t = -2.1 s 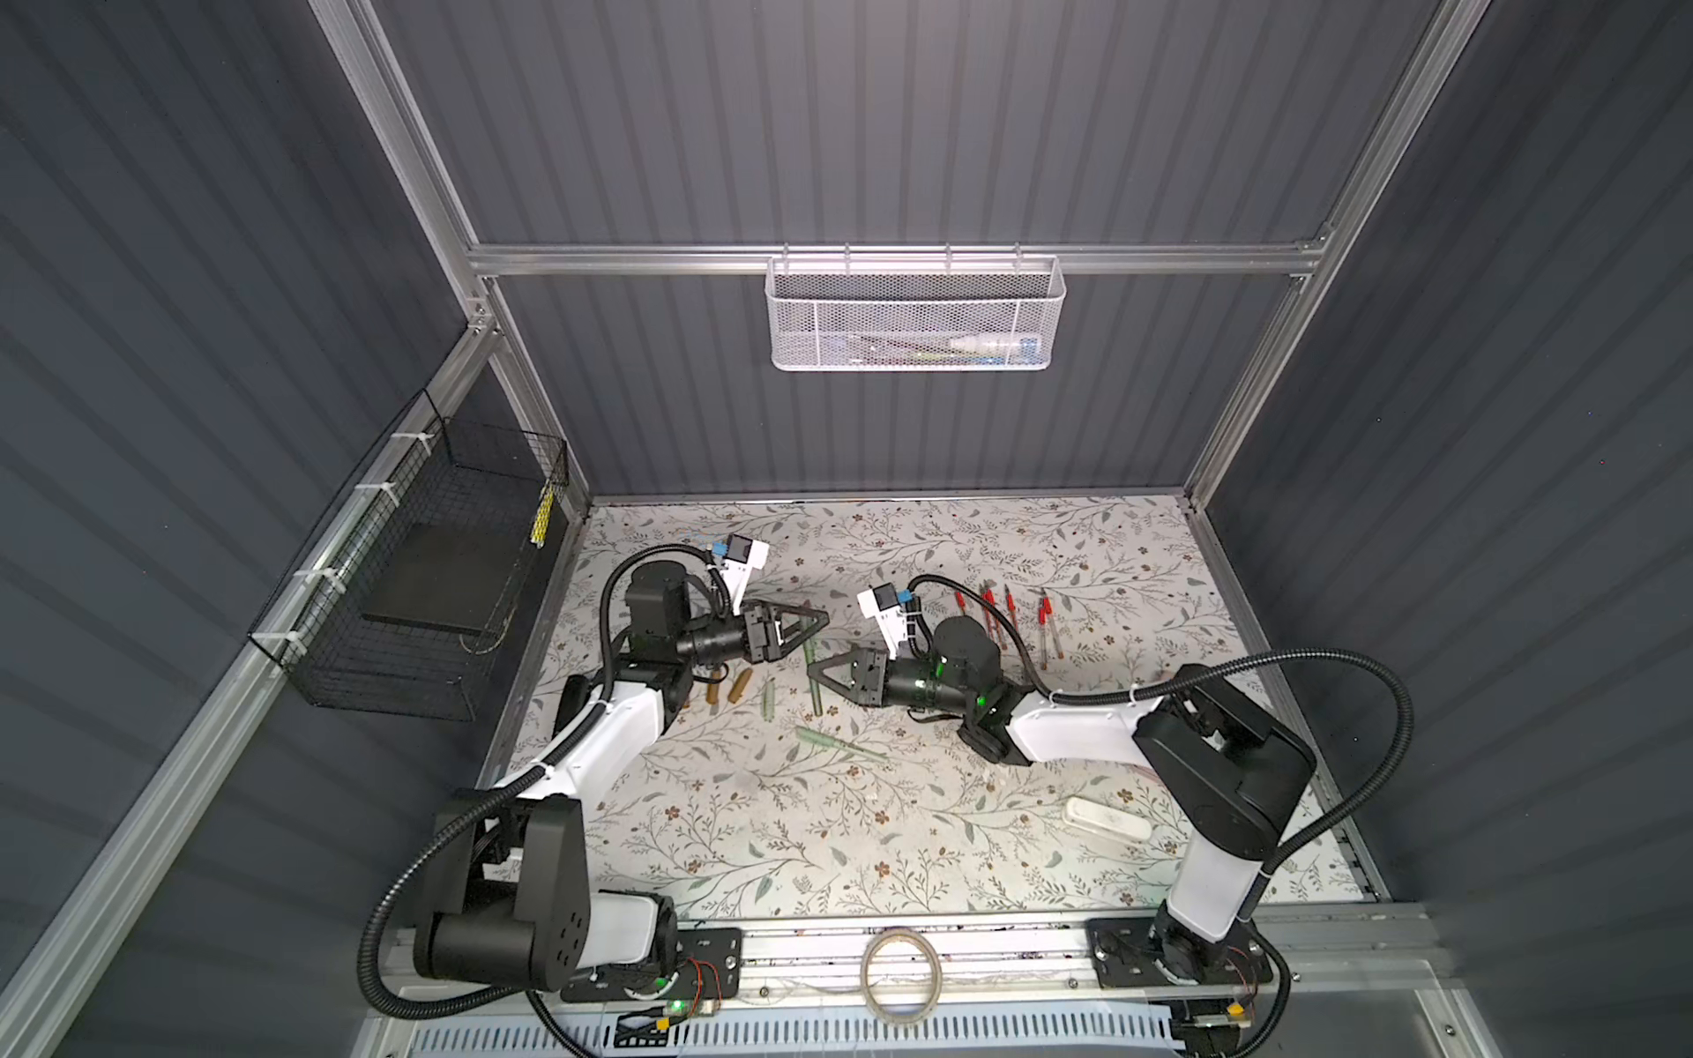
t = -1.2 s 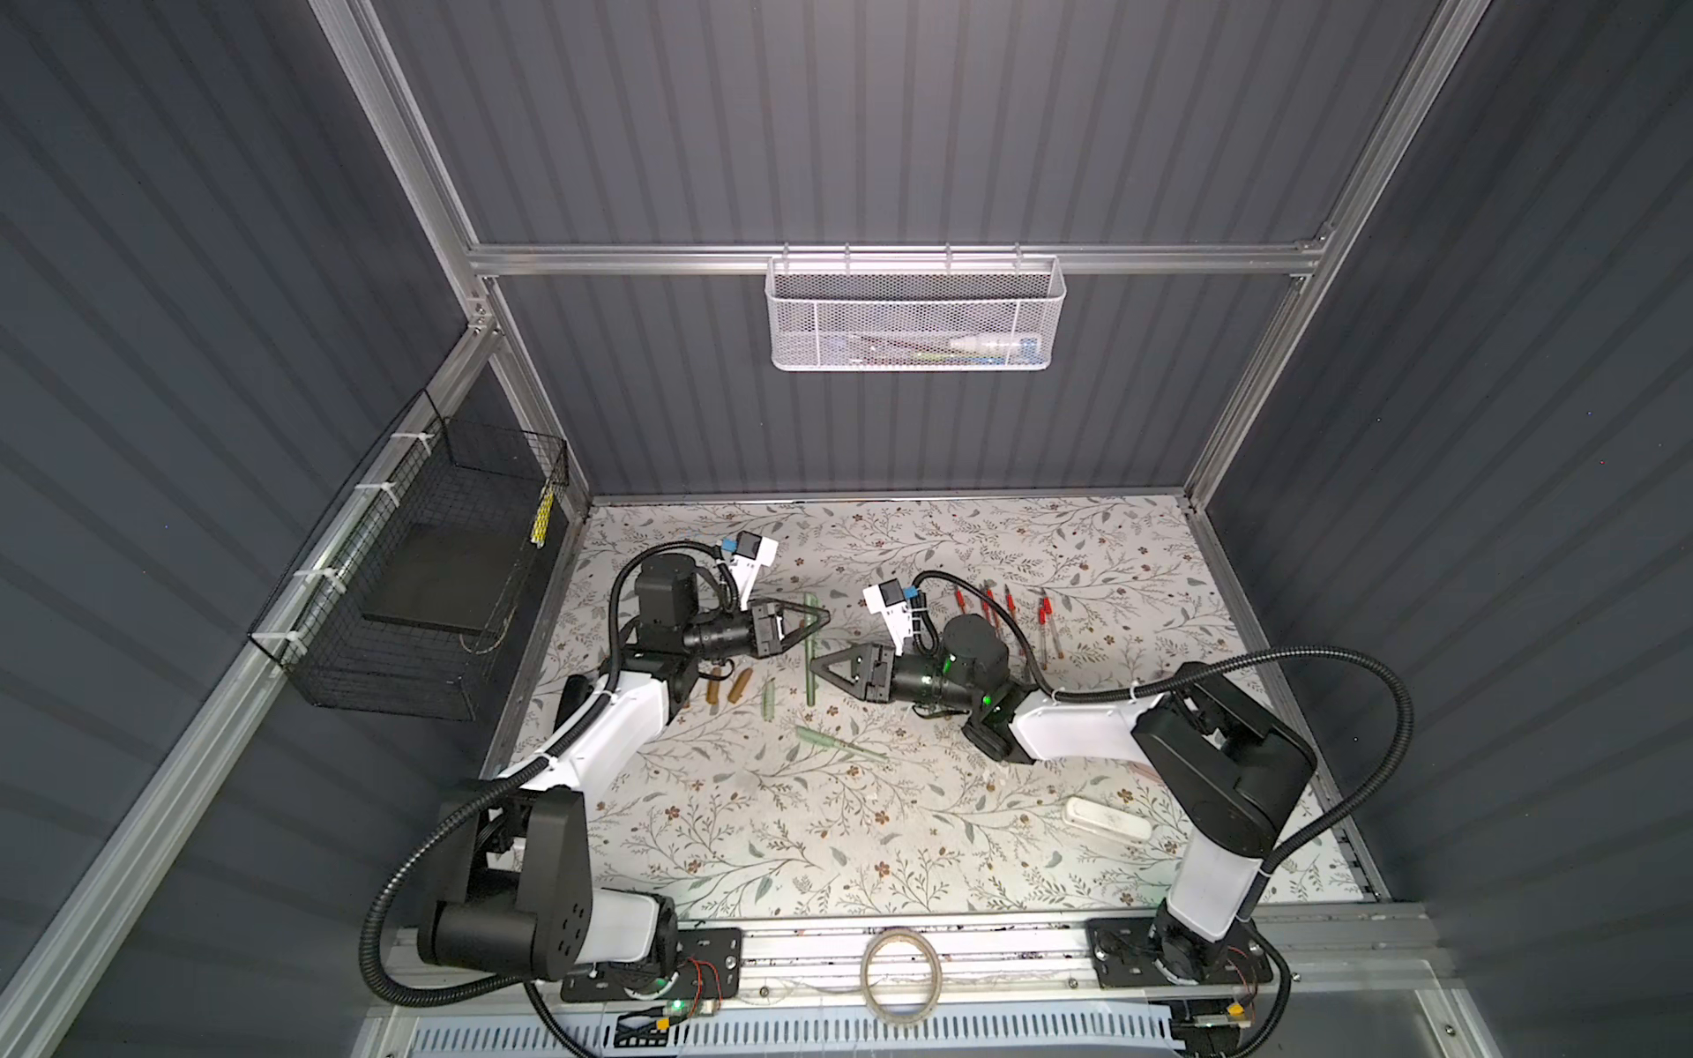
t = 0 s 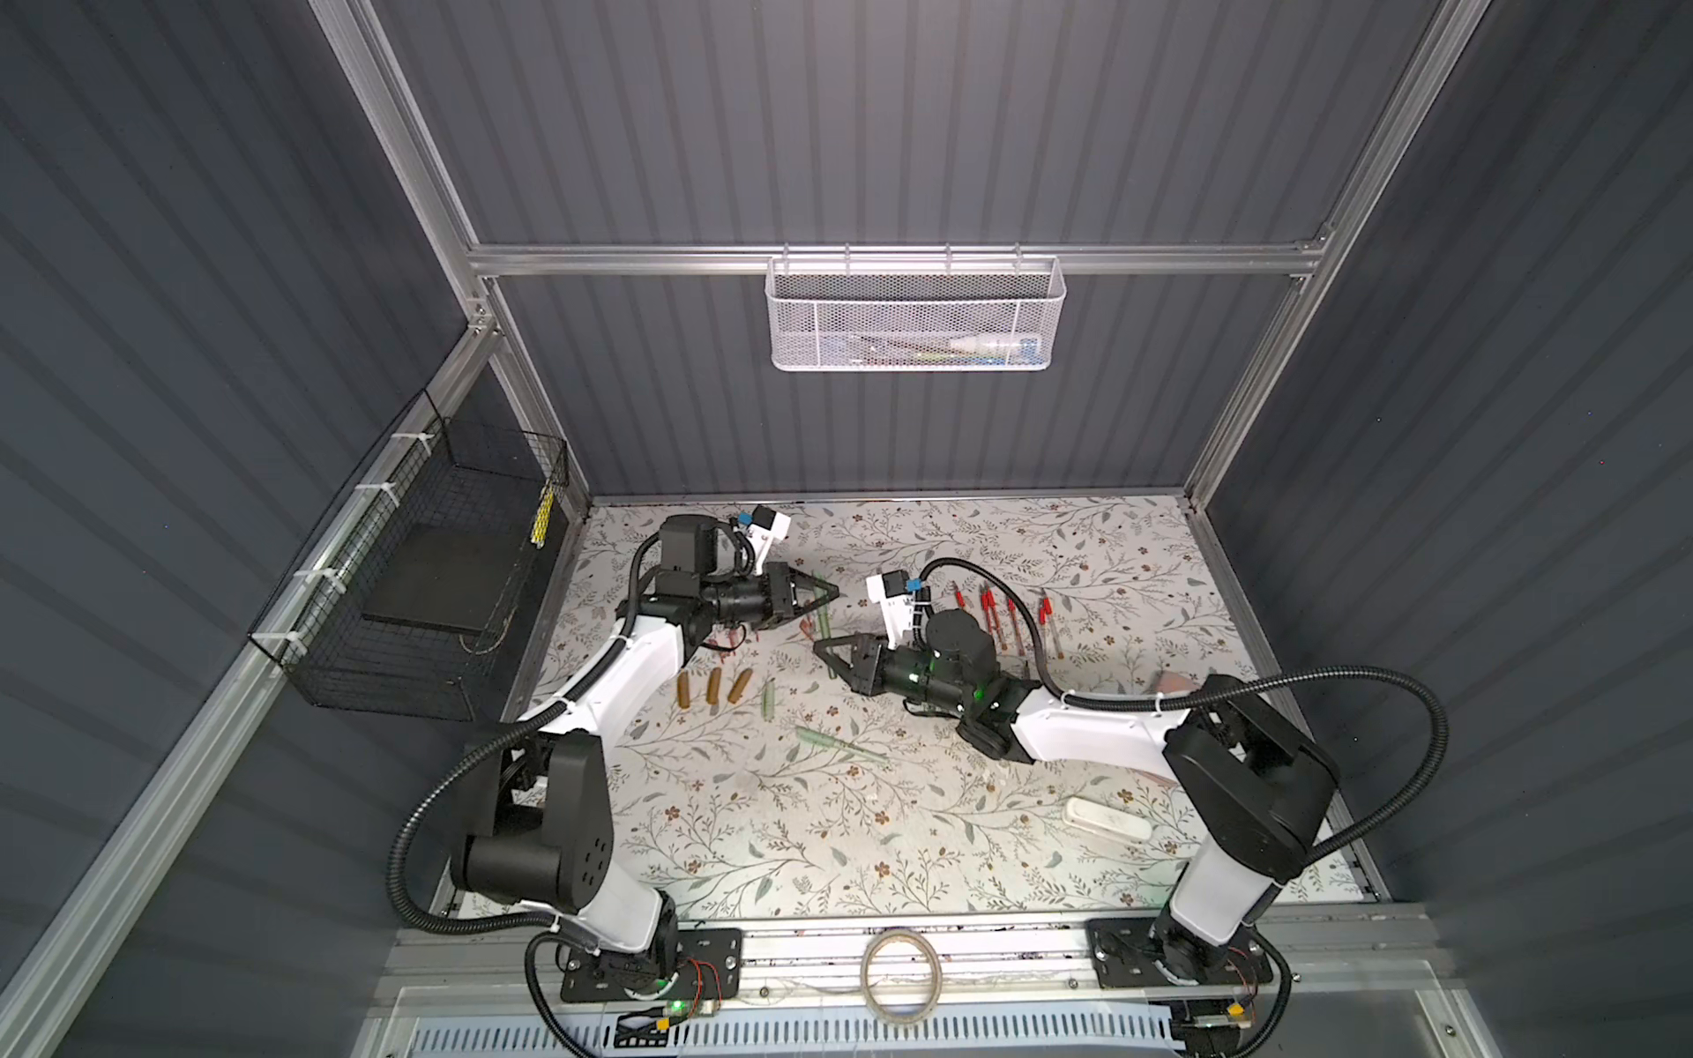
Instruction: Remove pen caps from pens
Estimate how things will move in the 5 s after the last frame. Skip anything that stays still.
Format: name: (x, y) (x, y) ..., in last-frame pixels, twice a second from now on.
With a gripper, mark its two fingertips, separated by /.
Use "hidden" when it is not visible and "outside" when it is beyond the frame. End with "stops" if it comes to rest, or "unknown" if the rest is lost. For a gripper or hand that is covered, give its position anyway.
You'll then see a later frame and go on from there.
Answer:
dark green pen: (831, 651) (862, 704) (902, 686) (920, 677) (913, 677) (906, 677) (905, 677) (905, 677) hidden hidden hidden
dark green pen cap: (820, 614) (798, 561) (822, 624) (841, 651) (844, 649) (844, 648) (844, 648) (844, 648) (844, 648) hidden hidden
robot's left gripper: (827, 588)/(830, 586) (794, 551)/(798, 549) (824, 634)/(828, 632) (832, 650)/(842, 646) (826, 652)/(843, 646) (795, 602)/(830, 600) (731, 577)/(775, 570) (703, 573)/(749, 562) (679, 575)/(726, 561) (664, 573)/(711, 557) (662, 572)/(708, 555)
robot's right gripper: (814, 654)/(817, 653) (860, 740)/(863, 740) (910, 700)/(914, 700) (917, 694)/(921, 694) (912, 687)/(916, 687) (903, 685)/(907, 685) (900, 687)/(910, 686) (895, 685)/(909, 682) (846, 720)/(865, 710) (834, 746)/(850, 732) (847, 745)/(850, 741)

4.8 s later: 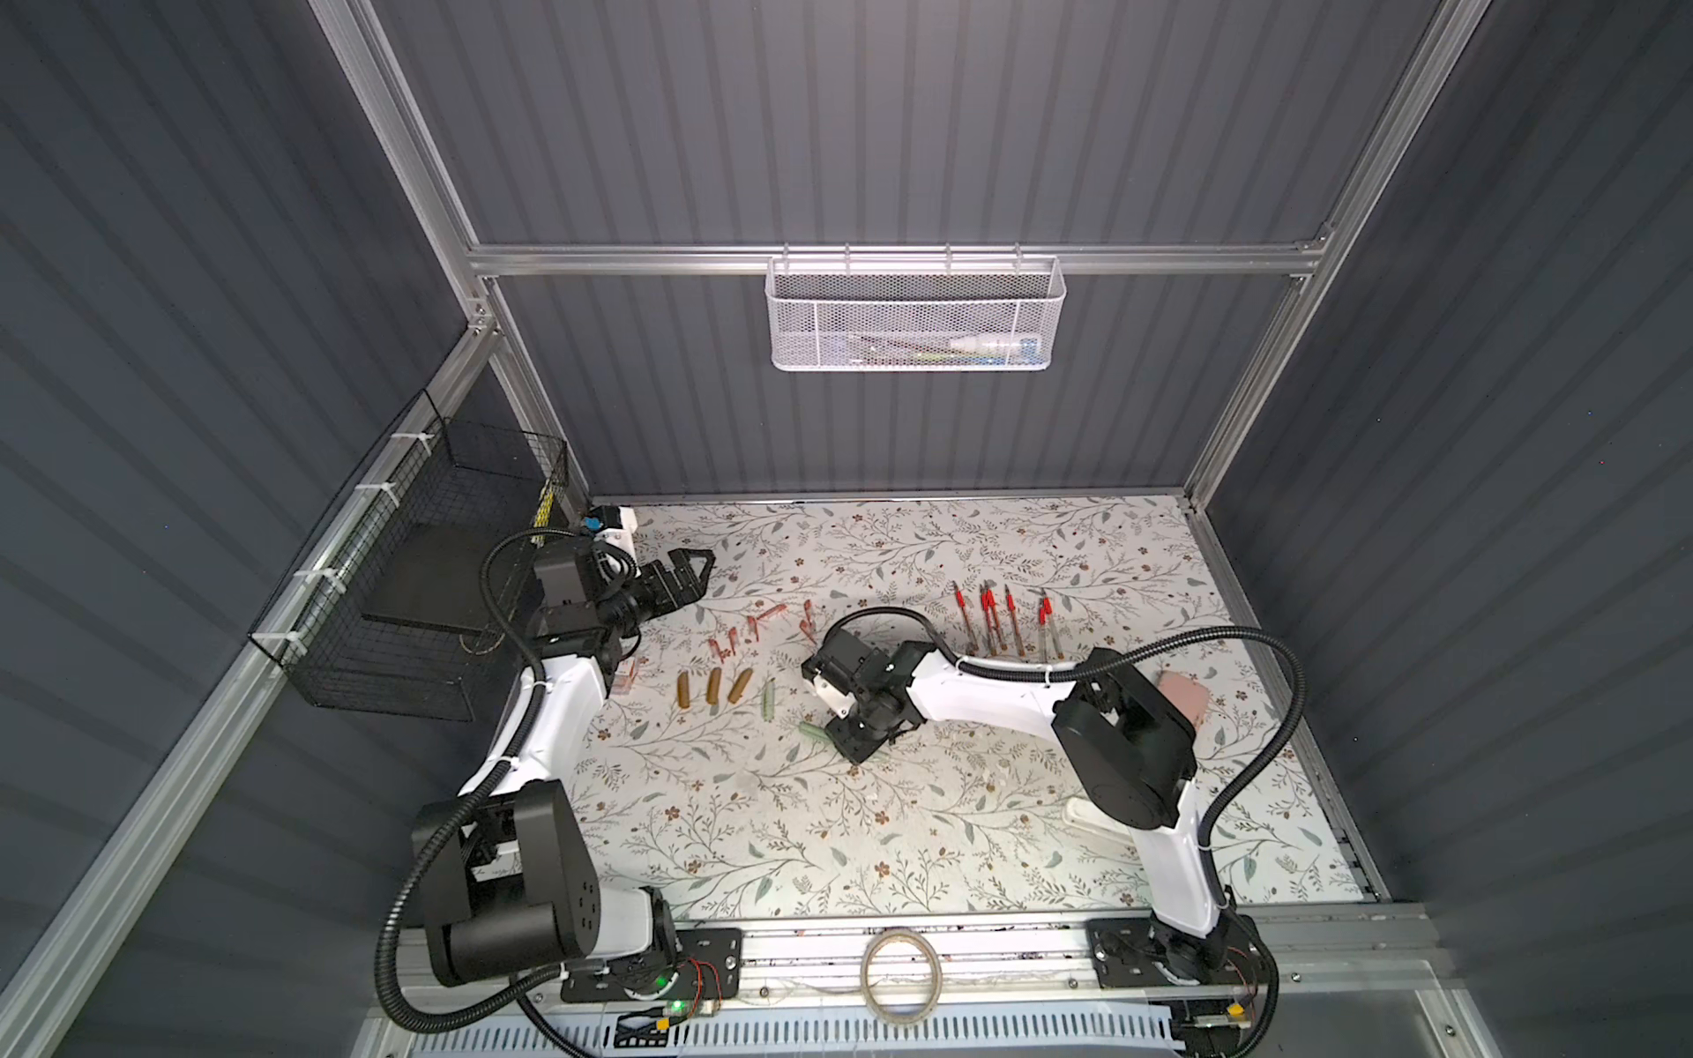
light green pen: (846, 743) (859, 741) (864, 700) (861, 662) (854, 656) (853, 656) (847, 661) (836, 672) (918, 706) (998, 690) (1051, 698)
light green pen cap: (812, 733) (833, 716) (846, 667) (851, 625) (846, 616) (846, 617) (839, 623) (817, 632) (778, 590) (793, 648) (795, 687)
robot's left gripper: (662, 572)/(708, 555) (669, 570)/(712, 554) (732, 571)/(765, 563) (805, 594)/(828, 595) (840, 616)/(852, 616) (846, 612)/(849, 612) (844, 612)/(847, 612) (820, 617)/(823, 616) (768, 575)/(773, 573) (795, 651)/(800, 650) (784, 687)/(794, 685)
robot's right gripper: (840, 750)/(852, 739) (859, 745)/(862, 742) (862, 684)/(867, 682) (856, 662)/(860, 661) (842, 659)/(846, 657) (841, 660)/(850, 657) (836, 670)/(840, 668) (827, 691)/(831, 689) (897, 729)/(901, 727) (1000, 700)/(1005, 701) (1052, 713)/(1057, 714)

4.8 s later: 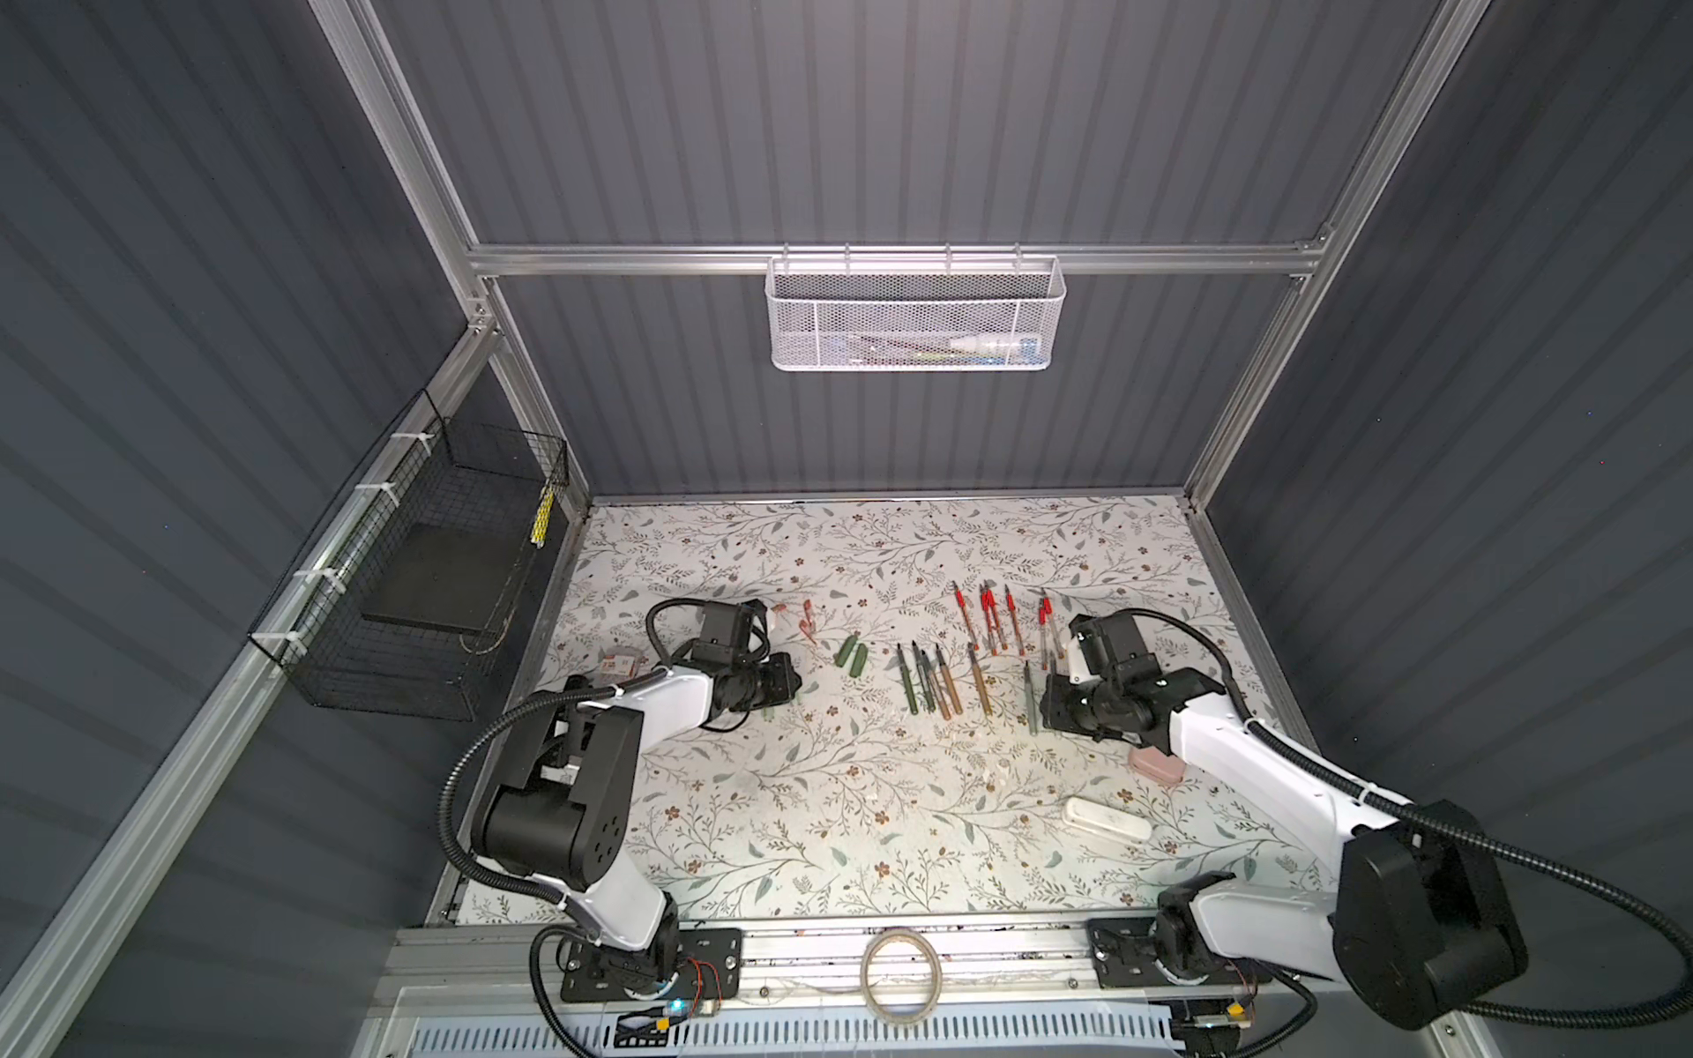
robot's left gripper: (792, 681)/(797, 680) (773, 684)/(799, 678) (729, 621)/(780, 618) (683, 607)/(743, 604) (684, 652)/(742, 655) (675, 646)/(735, 650) (664, 633)/(724, 632) (664, 638)/(724, 636) (665, 650)/(725, 650) (656, 630)/(717, 625) (659, 651)/(720, 648)
robot's right gripper: (1042, 707)/(1046, 707) (1050, 720)/(1055, 722) (1042, 706)/(1050, 709) (1044, 698)/(1060, 702) (1058, 646)/(1119, 655) (1101, 655)/(1169, 664) (1113, 630)/(1179, 640) stops

